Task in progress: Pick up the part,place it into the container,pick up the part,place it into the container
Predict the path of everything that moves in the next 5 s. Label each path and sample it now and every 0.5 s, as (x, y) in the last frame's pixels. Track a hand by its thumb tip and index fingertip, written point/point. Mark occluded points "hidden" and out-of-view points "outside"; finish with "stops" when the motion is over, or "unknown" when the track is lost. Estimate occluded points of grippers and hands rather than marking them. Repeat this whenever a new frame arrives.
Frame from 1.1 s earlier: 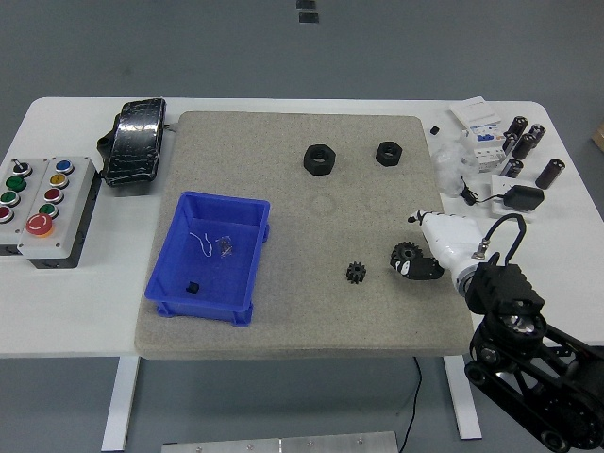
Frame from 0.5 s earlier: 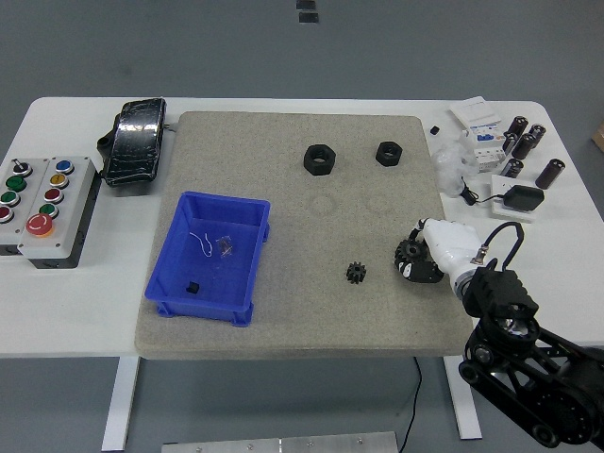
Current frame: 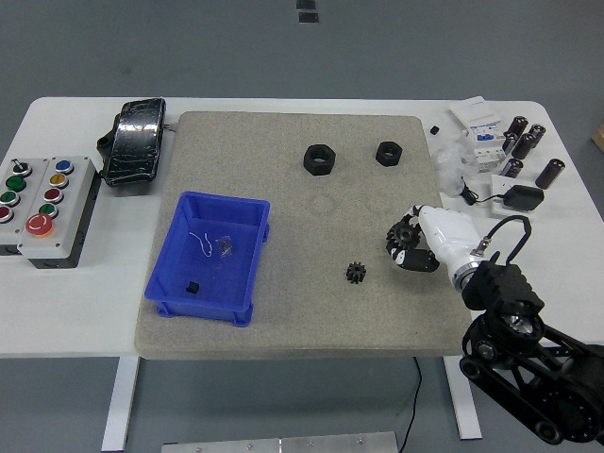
large gear: (403, 237) (265, 224) (213, 244) (213, 247) (203, 267) (199, 289) stops
small black gear: (356, 273) hidden hidden hidden hidden (356, 273) (356, 273) (356, 273) (356, 273) (339, 243) (259, 237)
white and black robot hand: (390, 250)/(403, 222) (257, 243)/(261, 206) (209, 260)/(208, 223) (213, 260)/(209, 218) (255, 260)/(249, 213) (356, 245)/(358, 199) (368, 272)/(371, 230) (352, 283)/(356, 248) (349, 282)/(349, 260) (333, 253)/(330, 235) (256, 246)/(248, 225)

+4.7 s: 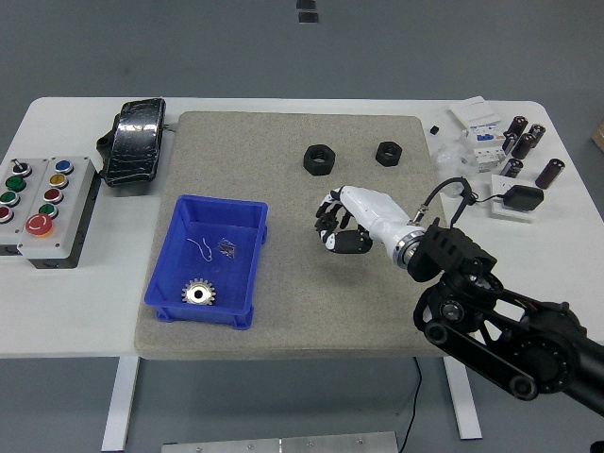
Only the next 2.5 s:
small black gear: (327, 224) (214, 245) hidden (243, 251) stops
white and black robot hand: (322, 234)/(317, 215) (212, 254)/(202, 231) (208, 237)/(196, 193) (313, 177)/(324, 148) (446, 163)/(448, 136) (488, 180)/(471, 167)

